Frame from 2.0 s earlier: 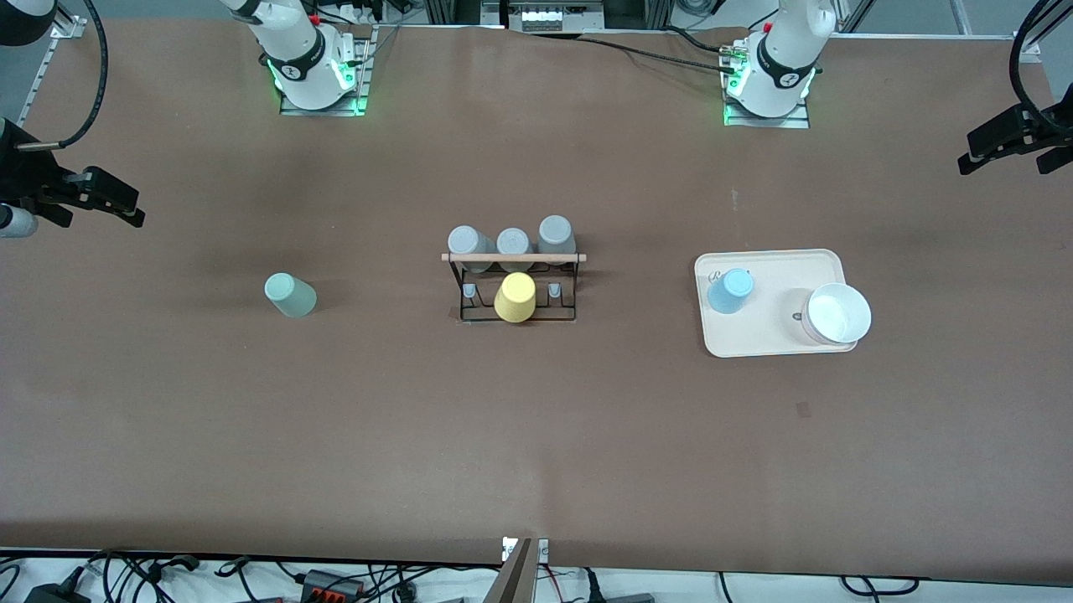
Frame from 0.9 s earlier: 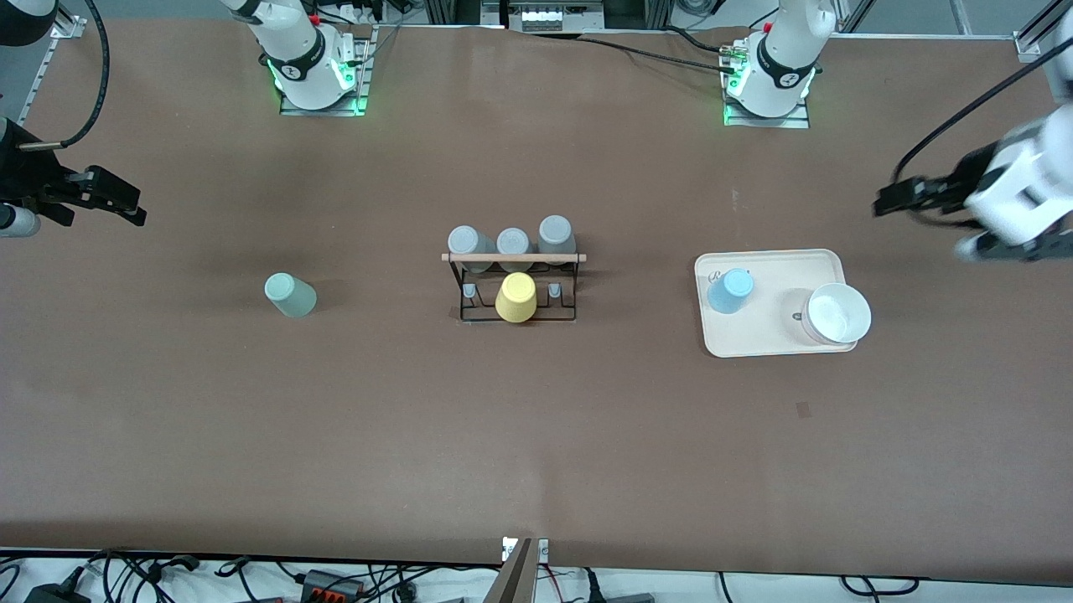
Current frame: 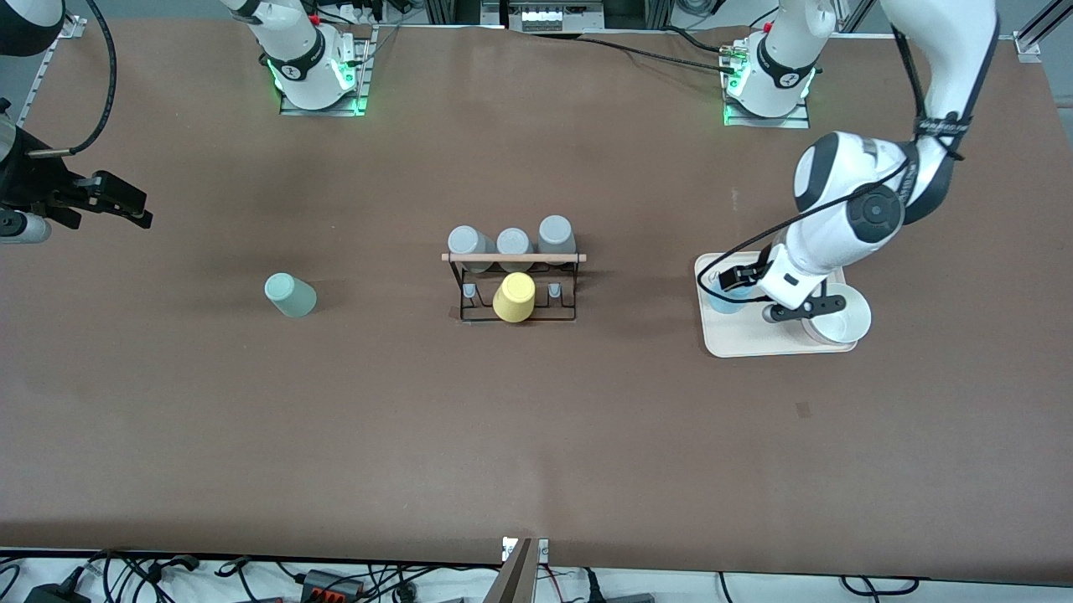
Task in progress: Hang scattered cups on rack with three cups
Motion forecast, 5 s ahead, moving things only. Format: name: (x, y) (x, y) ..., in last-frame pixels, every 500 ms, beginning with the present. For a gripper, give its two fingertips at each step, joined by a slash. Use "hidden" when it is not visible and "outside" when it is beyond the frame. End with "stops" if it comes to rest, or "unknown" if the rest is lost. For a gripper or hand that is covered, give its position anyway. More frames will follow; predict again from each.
light blue cup: (729, 290) (729, 290) (732, 297) (738, 306) (671, 305) (589, 293) (562, 289) (555, 288) hidden hidden (557, 300)
robot's left gripper: (729, 287)/(774, 280) (717, 287)/(758, 280) (719, 286)/(747, 281) (730, 299)/(761, 291) (658, 293)/(689, 278) (577, 283)/(606, 265) (550, 279)/(578, 260) (543, 285)/(570, 267) (542, 295)/(568, 277) (543, 298)/(570, 279) (558, 307)/(596, 279)
robot's right gripper: (81, 223)/(146, 222) (83, 224)/(148, 224) (83, 224)/(148, 224) (83, 224)/(148, 224) (86, 225)/(152, 224) (97, 226)/(163, 224) (97, 227)/(163, 225) (101, 232)/(165, 230) (103, 235)/(167, 233) (107, 238)/(170, 236) (116, 249)/(176, 248)

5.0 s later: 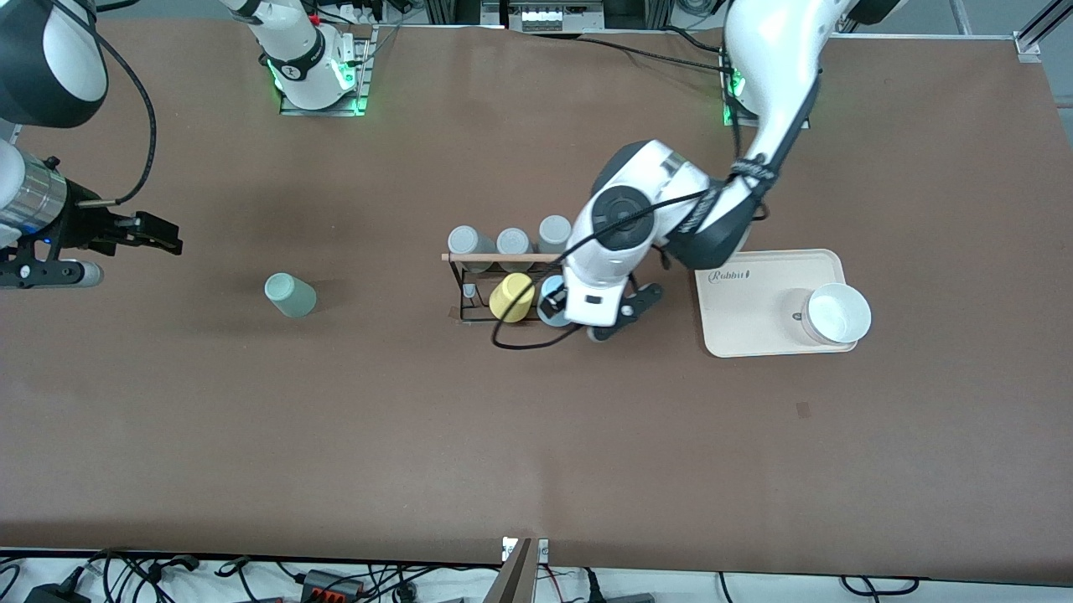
mint green cup: (290, 295) (290, 295) (290, 295) (290, 295) (290, 295) (290, 295) (300, 303) (336, 308) (419, 296) (468, 290) (471, 295)
robot's left gripper: (561, 307)/(599, 279) (673, 306)/(717, 272) (767, 298)/(818, 270) (869, 238)/(932, 225) (944, 196)/(1014, 191) (943, 186)/(1013, 182) (961, 161)/(1035, 157) (953, 166)/(1027, 161) stops
robot's right gripper: (116, 250)/(177, 249) (138, 264)/(196, 262) (187, 293)/(240, 290) (232, 302)/(280, 298) (256, 295)/(300, 297) (262, 293)/(303, 294) (276, 299)/(308, 299) (306, 308)/(343, 303) (395, 285)/(433, 286) (442, 276)/(479, 280) (449, 281)/(484, 288)

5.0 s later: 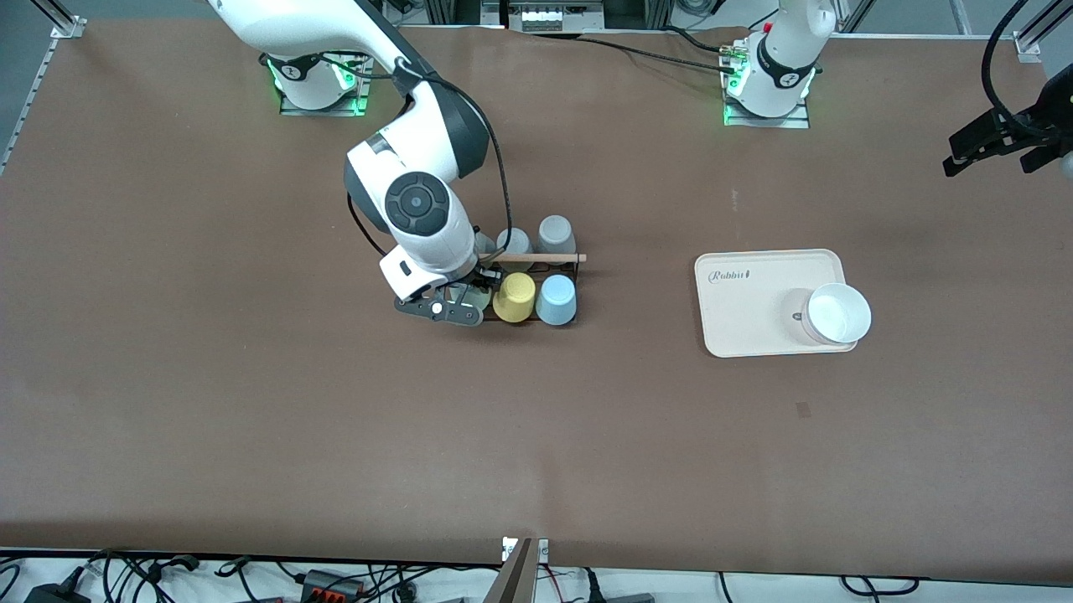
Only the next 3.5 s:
robot's right gripper: (449, 281)/(483, 287) (454, 284)/(486, 292) (429, 290)/(478, 306) (293, 299)/(349, 315) (151, 317)/(212, 323) (49, 298)/(118, 301) (46, 280)/(115, 281) (76, 230)/(141, 231)

